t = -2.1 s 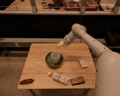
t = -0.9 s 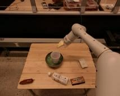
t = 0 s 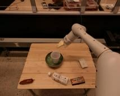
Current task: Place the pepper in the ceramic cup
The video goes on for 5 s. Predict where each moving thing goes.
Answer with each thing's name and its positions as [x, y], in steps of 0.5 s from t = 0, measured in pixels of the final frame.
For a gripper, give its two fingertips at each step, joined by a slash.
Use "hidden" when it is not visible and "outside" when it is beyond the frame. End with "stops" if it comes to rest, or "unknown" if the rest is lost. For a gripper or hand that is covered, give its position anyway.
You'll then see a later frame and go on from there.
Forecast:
robot's right gripper: [64, 47]/[57, 48] [65, 47]/[58, 48] [64, 52]/[57, 57] [61, 59]/[55, 68] [49, 60]/[45, 71] [36, 68]/[34, 82] [35, 70]/[33, 83] [32, 71]/[29, 84] [31, 72]/[29, 85] [28, 73]/[26, 85] [28, 73]/[26, 86]

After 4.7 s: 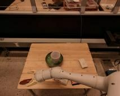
robot's right gripper: [28, 73]/[26, 85] [29, 73]/[27, 86] [30, 73]/[28, 85] [28, 75]/[26, 87] [29, 76]/[27, 87] [28, 78]/[27, 86] [28, 81]/[28, 82] [29, 80]/[28, 85] [30, 75]/[27, 89] stops

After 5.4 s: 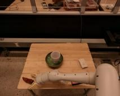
dark red pepper: [28, 81] [27, 81] [28, 80] [32, 76] [41, 71] [48, 66] [53, 61] [56, 58] [59, 56] [58, 54] [58, 53]
robot's right gripper: [30, 76]/[28, 88] [30, 80]/[29, 84] [30, 78]/[29, 83] [34, 77]/[34, 78] [43, 72]/[43, 73] [51, 67]/[51, 68] [55, 62]/[55, 63] [59, 58]/[59, 58] [61, 58]/[61, 58] [61, 56]/[60, 57] [61, 52]/[59, 58]

